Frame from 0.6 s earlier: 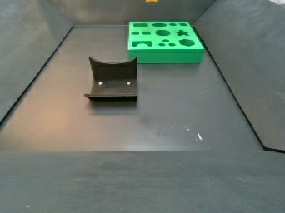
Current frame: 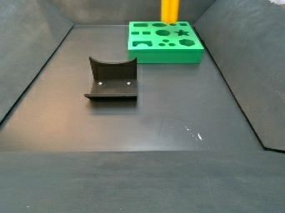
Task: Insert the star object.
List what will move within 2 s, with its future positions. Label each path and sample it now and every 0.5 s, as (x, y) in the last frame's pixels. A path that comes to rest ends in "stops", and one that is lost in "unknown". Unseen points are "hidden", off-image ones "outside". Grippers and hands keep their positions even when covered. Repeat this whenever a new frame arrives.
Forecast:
yellow star peg: (170, 11) (184, 16) (183, 16) stops

